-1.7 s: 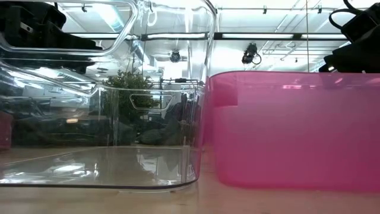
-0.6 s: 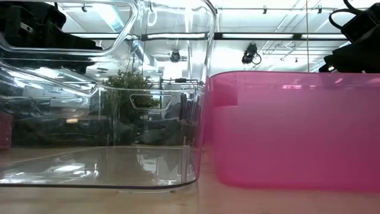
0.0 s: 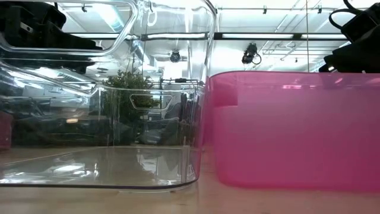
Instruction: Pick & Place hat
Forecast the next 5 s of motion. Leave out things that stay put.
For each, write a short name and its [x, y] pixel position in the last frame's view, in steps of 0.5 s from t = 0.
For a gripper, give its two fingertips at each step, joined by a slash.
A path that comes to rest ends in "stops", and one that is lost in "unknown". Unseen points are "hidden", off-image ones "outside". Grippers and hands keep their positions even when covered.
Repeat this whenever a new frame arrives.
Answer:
robot's right gripper: [331, 54]/[324, 59] [331, 54]/[324, 59] [331, 54]/[324, 59] outside outside outside outside outside outside outside outside

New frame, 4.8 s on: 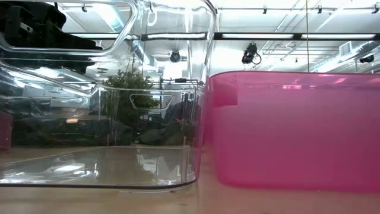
maroon baseball cap: hidden hidden hidden [311, 41] [318, 89] [321, 147] [323, 154] [324, 158] stops
robot's right gripper: outside outside outside [293, 8]/[293, 8] [287, 64]/[287, 66] [284, 62]/[283, 79] [253, 61]/[254, 84] [255, 73]/[255, 80] [274, 96]/[275, 97] [282, 127]/[284, 126] [279, 129]/[280, 129]

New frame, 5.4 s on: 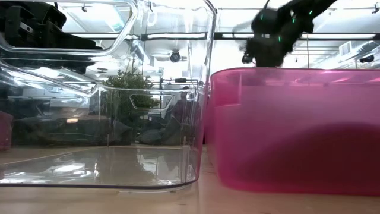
maroon baseball cap: [324, 158] [324, 158] [324, 158] [324, 158] [324, 158] [324, 158] [324, 158] [326, 158] [328, 159] [345, 162] [347, 163]
dark gray baseball cap: hidden [217, 40] [204, 21] [182, 32] [168, 41] [166, 49] [131, 97] [123, 115] [123, 124] [148, 129] [151, 130]
pink translucent bin: [297, 131] [297, 131] [297, 131] [297, 131] [297, 131] [297, 131] [297, 131] [298, 131] [299, 131] [310, 131] [312, 131]
clear plastic bin: [103, 94] [103, 94] [103, 94] [103, 94] [103, 94] [103, 94] [103, 94] [105, 94] [108, 94] [126, 94] [129, 93]
robot's right gripper: [253, 85]/[253, 85] [217, 15]/[217, 16] outside outside outside/[158, 0] outside/[163, 7] outside/[165, 13] outside/[163, 16] [124, 45]/[131, 55] [135, 99]/[140, 109] [133, 15]/[136, 33]

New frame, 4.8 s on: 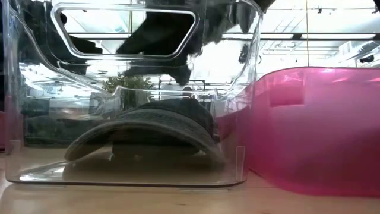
robot's left gripper: [101, 49]/[93, 45] [101, 49]/[93, 45] [101, 50]/[93, 45] [101, 50]/[93, 45] [99, 49]/[91, 42] [102, 39]/[96, 32] outside outside outside outside outside
robot's right gripper: [127, 56]/[130, 71] outside/[149, 2] outside outside outside outside outside outside outside outside outside

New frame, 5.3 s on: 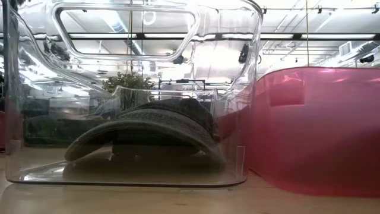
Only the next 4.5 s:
dusty red baseball cap: [5, 131] [5, 131] [4, 129] [3, 116] [3, 105] [3, 126] [11, 109] [58, 29] [115, 16] [140, 36]
robot's left gripper: outside outside outside outside outside outside outside outside outside [127, 7]/[127, 7]

